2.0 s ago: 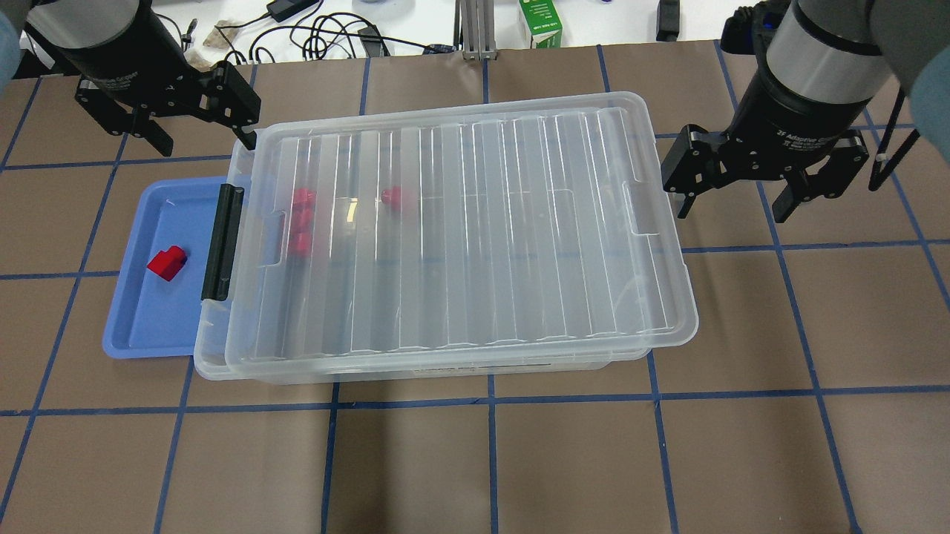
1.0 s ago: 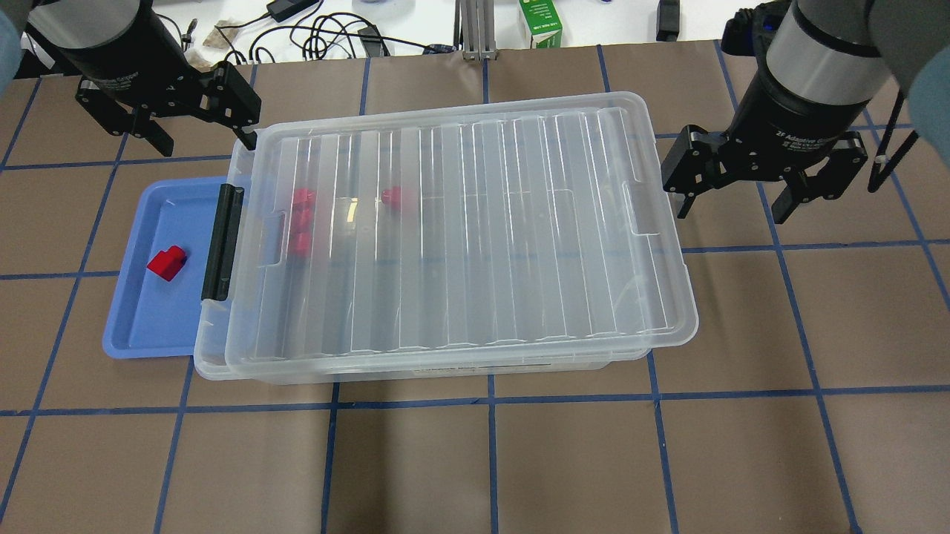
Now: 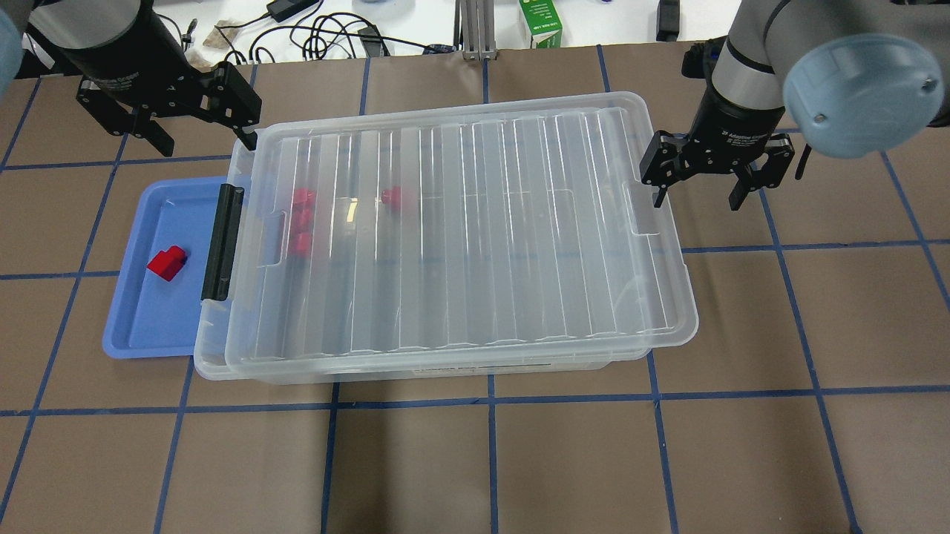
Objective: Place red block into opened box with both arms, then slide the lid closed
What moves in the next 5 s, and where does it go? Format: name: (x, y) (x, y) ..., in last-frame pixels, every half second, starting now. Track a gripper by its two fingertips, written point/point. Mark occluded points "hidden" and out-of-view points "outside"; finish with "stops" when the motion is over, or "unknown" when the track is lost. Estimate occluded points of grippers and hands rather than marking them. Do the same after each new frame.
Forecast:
clear plastic lid: (457, 234) (457, 234) (457, 234) (461, 234) (484, 233) (519, 231) (538, 230) (555, 229) (572, 227) (577, 227) (580, 227)
robot's left gripper: (173, 149)/(250, 142) (173, 149)/(250, 142) (174, 149)/(250, 142) (174, 149)/(250, 142) (174, 149)/(250, 142) (174, 149)/(250, 142) (174, 149)/(250, 142) (174, 149)/(251, 142) (174, 150)/(250, 147) (161, 147)/(234, 150) (99, 177)/(156, 192)
robot's right gripper: (661, 201)/(731, 204) (654, 203)/(721, 206) (652, 207)/(717, 210) (661, 202)/(725, 205) (681, 198)/(745, 201) (716, 194)/(780, 197) (739, 191)/(804, 194) (761, 191)/(826, 193) (773, 192)/(838, 193) (775, 192)/(841, 192) (780, 192)/(846, 191)

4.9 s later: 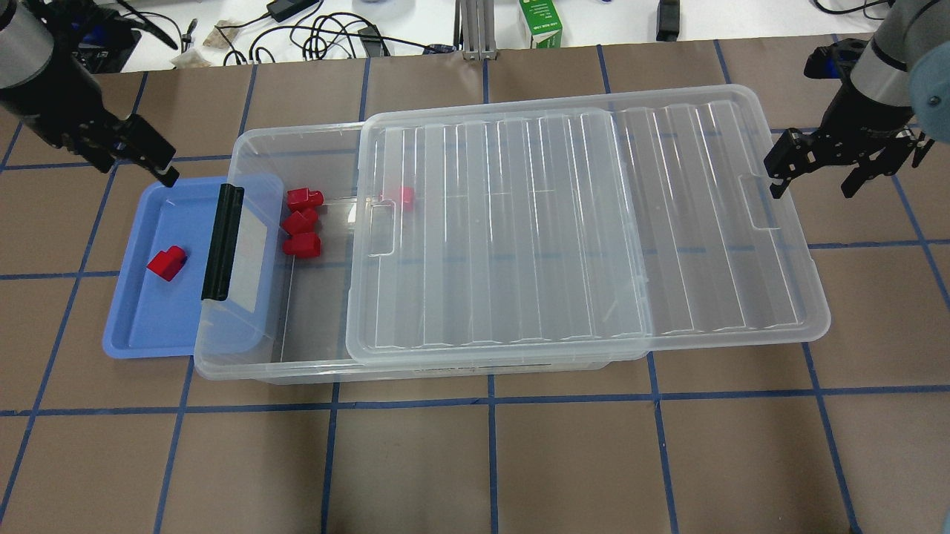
red block: (168, 263) (168, 263) (168, 263) (169, 263) (168, 259) (173, 247) (197, 211) (221, 175) (275, 218) (294, 241) (312, 264)
robot's left gripper: (109, 167)/(170, 180) (93, 224)/(137, 246) (115, 246)/(156, 267) (126, 251)/(167, 269) (139, 260)/(173, 272) (140, 251)/(156, 257) (101, 200)/(121, 205) (208, 177)/(231, 178) (276, 230)/(297, 229) (303, 260)/(323, 258) (310, 273)/(329, 272)
robot's right gripper: (778, 192)/(843, 191) (787, 194)/(854, 193) (792, 185)/(861, 184) (800, 179)/(875, 177) (792, 194)/(876, 193) (729, 204)/(813, 204) (697, 218)/(781, 217) (697, 218)/(782, 217) (689, 220)/(775, 220) stops

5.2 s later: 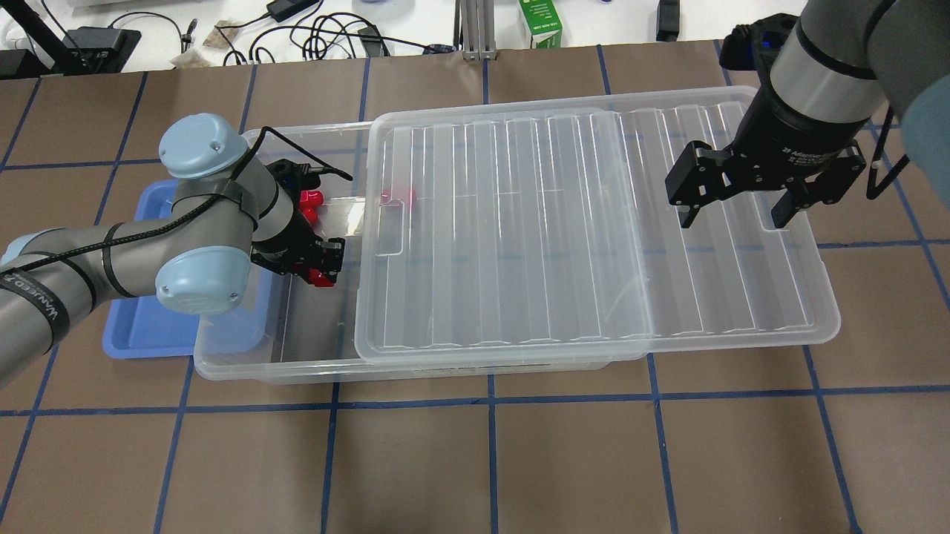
red block: (319, 273) (338, 280) stops
robot's left gripper: (311, 275)/(330, 273) (295, 270)/(342, 267) (275, 225)/(330, 221) (222, 160)/(288, 156) (192, 143)/(267, 136) (198, 145)/(273, 138) (179, 142)/(257, 138) (183, 149)/(260, 144) stops
robot's right gripper: (687, 219)/(772, 220) (687, 219)/(772, 219) (688, 220)/(773, 220) (688, 221)/(773, 222) (690, 222)/(776, 222) (691, 223)/(776, 223) (691, 223)/(776, 222) (692, 223)/(777, 223) (692, 224)/(777, 223) (727, 212)/(811, 209) (802, 194)/(880, 192)

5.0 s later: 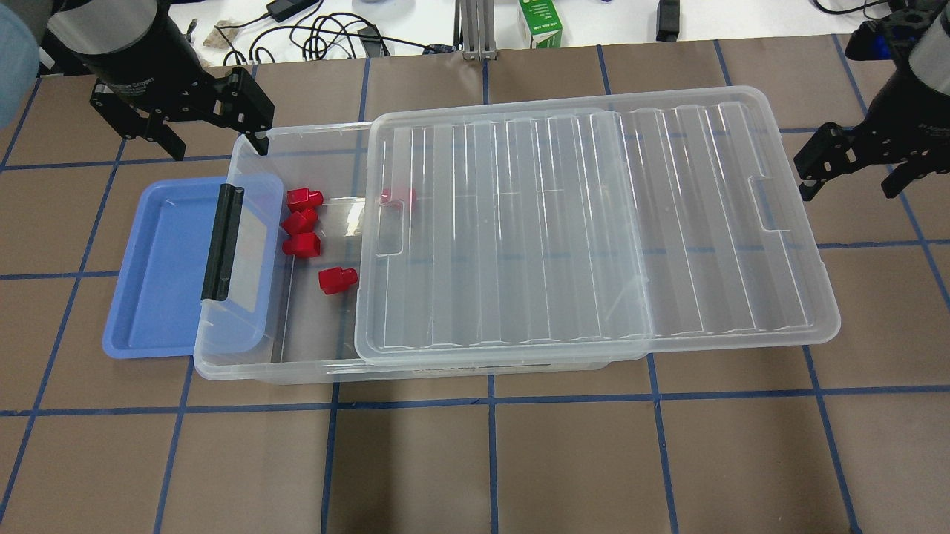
clear plastic lid: (588, 228) (588, 228) (585, 228) (581, 228) (564, 229) (523, 232) (482, 234) (467, 234) stops
robot's right gripper: (806, 193)/(883, 191) (829, 186)/(900, 180) (819, 194)/(884, 187) (800, 215)/(863, 209) (789, 215)/(852, 210) (744, 211)/(808, 209) (700, 212)/(763, 211) (685, 212)/(749, 212) (684, 204)/(748, 205) (707, 174)/(779, 174) (707, 186)/(792, 183)

